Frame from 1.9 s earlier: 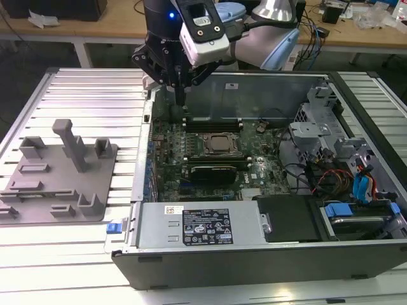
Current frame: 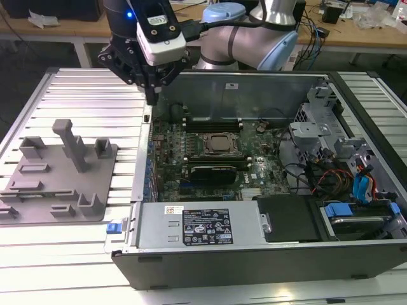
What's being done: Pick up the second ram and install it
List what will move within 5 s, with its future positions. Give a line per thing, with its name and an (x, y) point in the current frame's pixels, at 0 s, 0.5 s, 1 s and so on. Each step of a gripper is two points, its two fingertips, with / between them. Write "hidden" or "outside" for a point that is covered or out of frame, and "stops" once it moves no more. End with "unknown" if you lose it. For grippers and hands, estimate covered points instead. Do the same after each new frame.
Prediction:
gripper: (152, 113)/(152, 113) (145, 113)/(145, 113) (141, 113)/(141, 113) (134, 113)/(134, 113) (129, 113)/(129, 113) (124, 113)/(124, 113) (116, 114)/(116, 114) (108, 114)/(108, 114) (99, 115)/(99, 115) (88, 116)/(88, 116) (77, 116)/(77, 116)

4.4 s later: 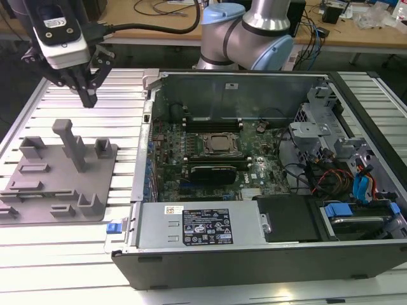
gripper: (90, 116)/(90, 116) (80, 116)/(80, 116) (66, 117)/(66, 117) (55, 118)/(55, 118) (42, 122)/(42, 122) (33, 126)/(33, 126) (25, 131)/(25, 131) (25, 138)/(25, 138) (24, 148)/(24, 148) (23, 154)/(23, 154) (23, 155)/(23, 155)

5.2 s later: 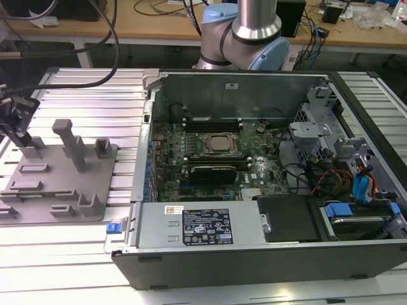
gripper: (23, 155)/(23, 155) (23, 155)/(23, 155) (23, 155)/(23, 155) (24, 156)/(24, 156) (24, 158)/(24, 158) (24, 160)/(24, 160) (24, 162)/(24, 162) (24, 163)/(24, 163) (24, 165)/(24, 165) stops

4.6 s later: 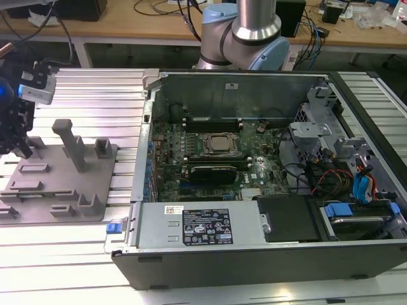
gripper: (24, 166)/(24, 166) (24, 168)/(24, 168) (24, 170)/(24, 170) (24, 172)/(24, 172) (24, 175)/(24, 175) (22, 180)/(22, 180) (22, 187)/(22, 187) (23, 193)/(23, 194) (25, 198)/(25, 198) (25, 196)/(23, 201) (26, 195)/(23, 203)

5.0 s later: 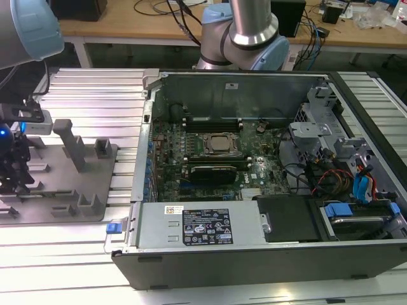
green RAM stick: (38, 194) (38, 194) (38, 194) (38, 194) (38, 194) (38, 194) (38, 194) (37, 193) (36, 191) (32, 187) (29, 182)
gripper: (26, 195)/(23, 203) (28, 198)/(26, 206) (30, 200)/(27, 208) (30, 201)/(27, 208) (29, 204)/(29, 204) (29, 205)/(29, 205) (29, 205)/(29, 205) (29, 204)/(29, 204) (27, 202)/(27, 202) (23, 197)/(23, 197) (19, 192)/(19, 192)

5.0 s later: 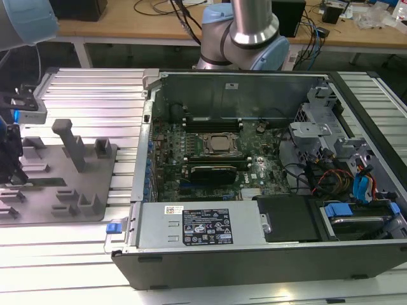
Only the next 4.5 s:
green RAM stick: (29, 182) (24, 173) (20, 165) (17, 159) (13, 154) (11, 149) (10, 145) (8, 139) (6, 131) (4, 121)
gripper: (19, 192)/(19, 192) (14, 186)/(14, 186) (5, 175)/(5, 175) (1, 170)/(1, 170) outside outside outside outside outside outside

